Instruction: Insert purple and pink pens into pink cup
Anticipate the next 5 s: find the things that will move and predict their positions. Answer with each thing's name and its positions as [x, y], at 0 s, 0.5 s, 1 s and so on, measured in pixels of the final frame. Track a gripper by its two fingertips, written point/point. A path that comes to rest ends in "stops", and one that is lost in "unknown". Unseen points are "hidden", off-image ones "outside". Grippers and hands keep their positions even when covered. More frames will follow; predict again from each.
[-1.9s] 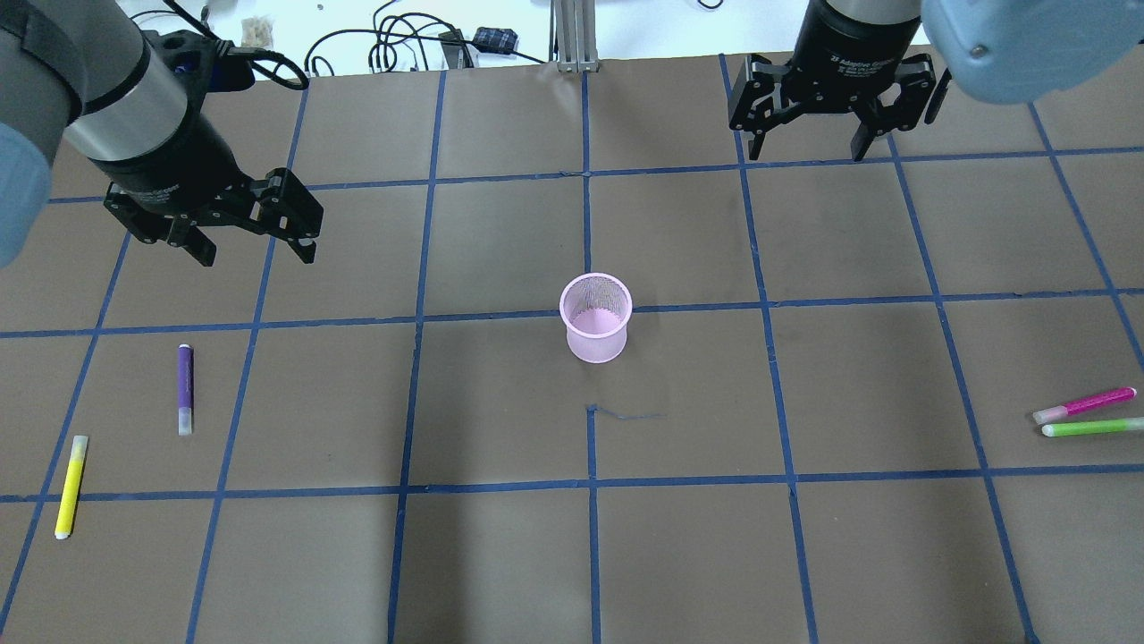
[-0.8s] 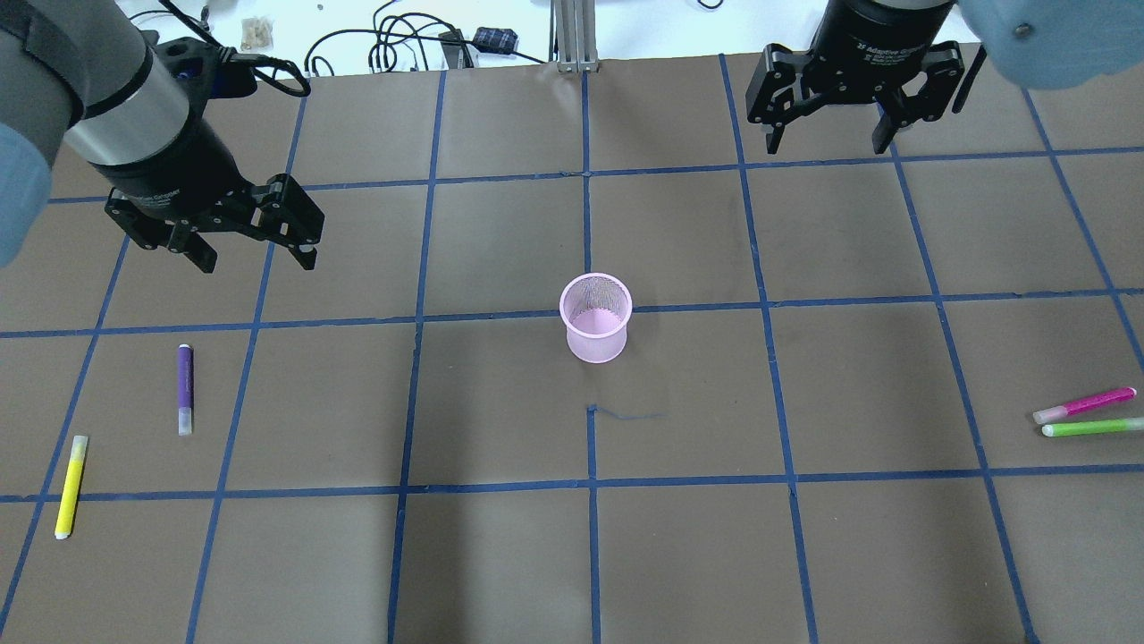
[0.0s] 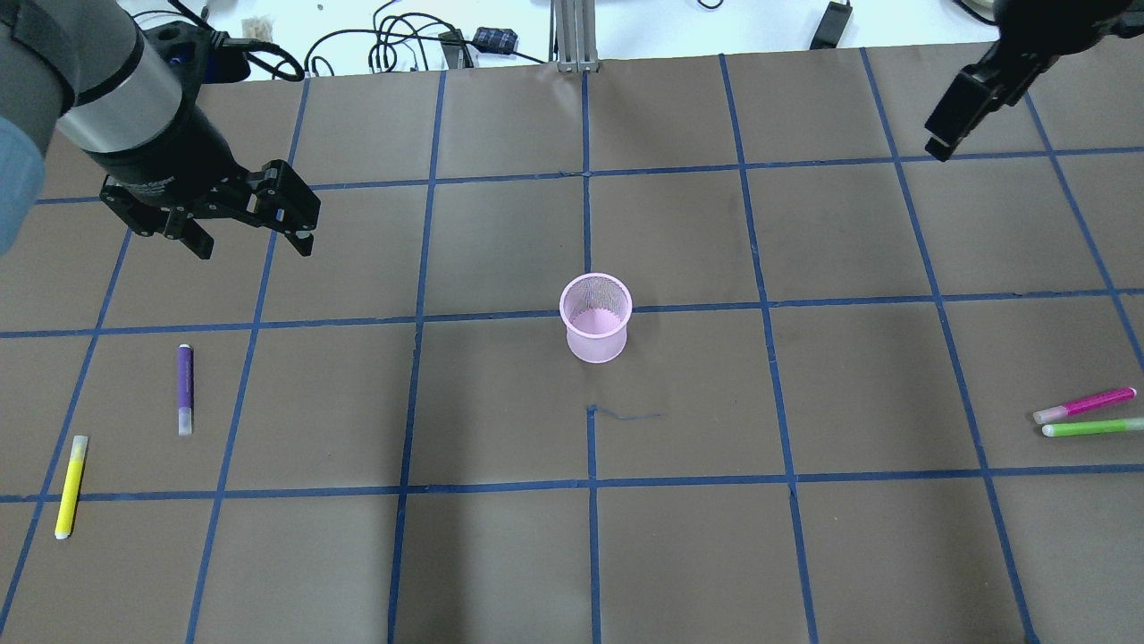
purple pen: [184, 390] [184, 390] [184, 390] [184, 390] [184, 390] [184, 390] [184, 390] [184, 390] [181, 387] [174, 363] [178, 299]
pink pen: [1085, 404] [1085, 404] [1085, 404] [1085, 404] [1085, 404] [1085, 404] [1085, 404] [1085, 404] [1084, 400] [1081, 382] [1080, 341]
robot's left gripper: [215, 252]/[306, 249] [173, 259]/[260, 246] [89, 275]/[170, 254] [66, 325]/[138, 306] [115, 337]/[177, 318] [149, 346]/[205, 327] [165, 351]/[207, 336] [170, 356]/[202, 345] [181, 360]/[192, 357] [167, 336]/[178, 332] [172, 262]/[184, 260]
robot's right gripper: [937, 153]/[1002, 101] [1086, 173]/[1111, 103] outside outside/[1129, 279] [1139, 367]/[1099, 310] outside/[1105, 335] [1140, 408]/[1100, 351] [1133, 407]/[1096, 355] [1119, 391]/[1103, 368] [1119, 380]/[1112, 368] [1125, 338]/[1120, 326]

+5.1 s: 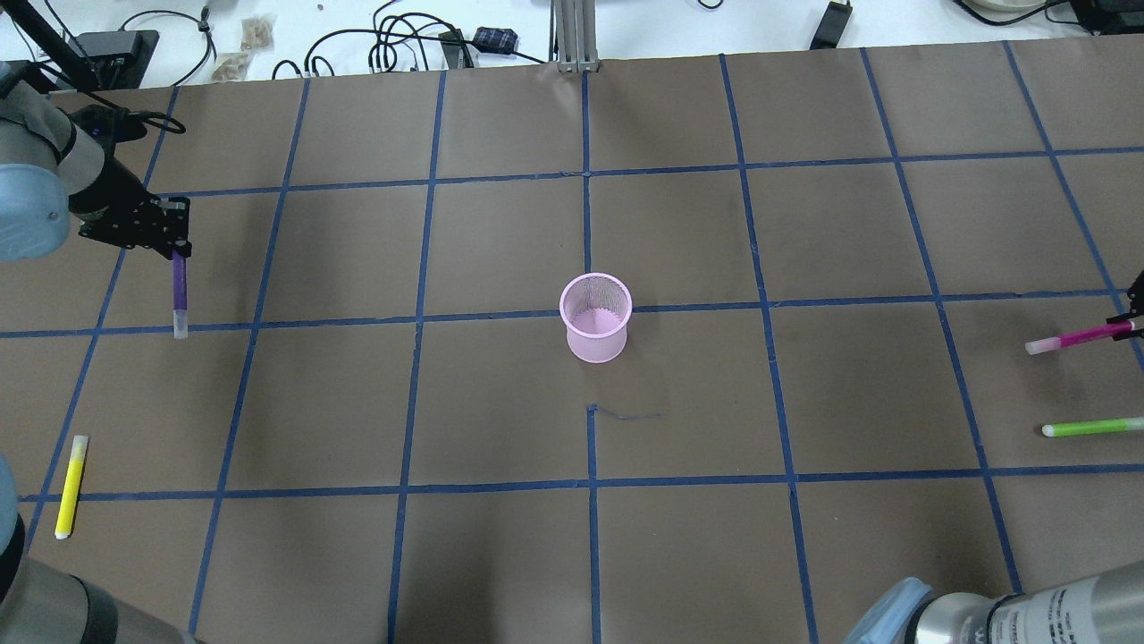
purple pen: [179, 292] [192, 272] [207, 260] [222, 249] [233, 238] [228, 229] [248, 225] [274, 223] [318, 212] [414, 187] [504, 210]
pink pen: [1080, 336] [1003, 276] [888, 270] [770, 269] [668, 269] [645, 276] [629, 288] [615, 301] [606, 310] stops
robot's left gripper: [175, 256]/[187, 254] [187, 229]/[199, 228] [194, 221]/[207, 219] [221, 203]/[234, 201] [223, 194]/[236, 192] [217, 184]/[230, 182] [234, 185]/[246, 183] [242, 189]/[254, 188] [305, 164]/[317, 161] [390, 143]/[402, 137] [486, 168]/[497, 162]
robot's right gripper: [1121, 332]/[1116, 319] [1054, 277]/[1051, 264] [945, 234]/[942, 220] [813, 241]/[810, 227] [731, 253]/[726, 239] [682, 269]/[675, 257] [670, 278]/[660, 260] [676, 291]/[643, 227] [723, 186]/[702, 109] [830, 118]/[838, 31] [833, 132]/[905, 68]

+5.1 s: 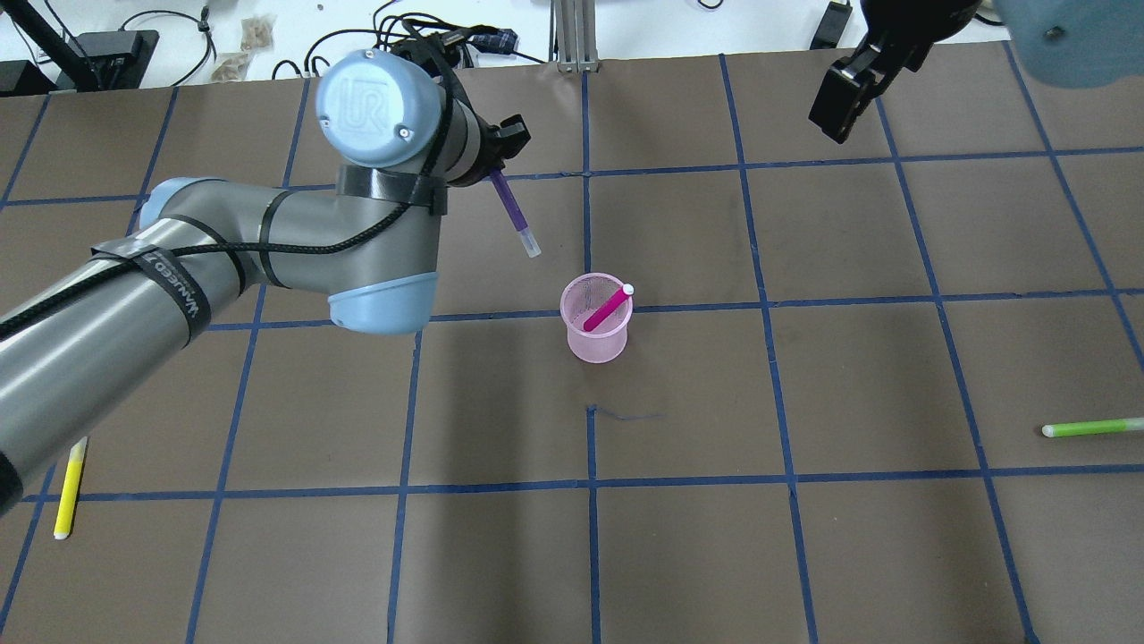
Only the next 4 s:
purple pen: [515, 213] [578, 255] [588, 275] [593, 291] [592, 304] stops
robot's left gripper: [496, 172]/[507, 166] [553, 205]/[565, 200] [570, 226]/[582, 222] [573, 242]/[585, 237] [570, 255]/[587, 249] [544, 248]/[602, 225] [448, 195]/[519, 178] [307, 196]/[389, 190] [259, 219]/[344, 213]
robot's right gripper: [830, 128]/[908, 69] [828, 100]/[938, 82] [824, 118]/[934, 108] [814, 158]/[919, 150] [795, 156]/[896, 150] stops

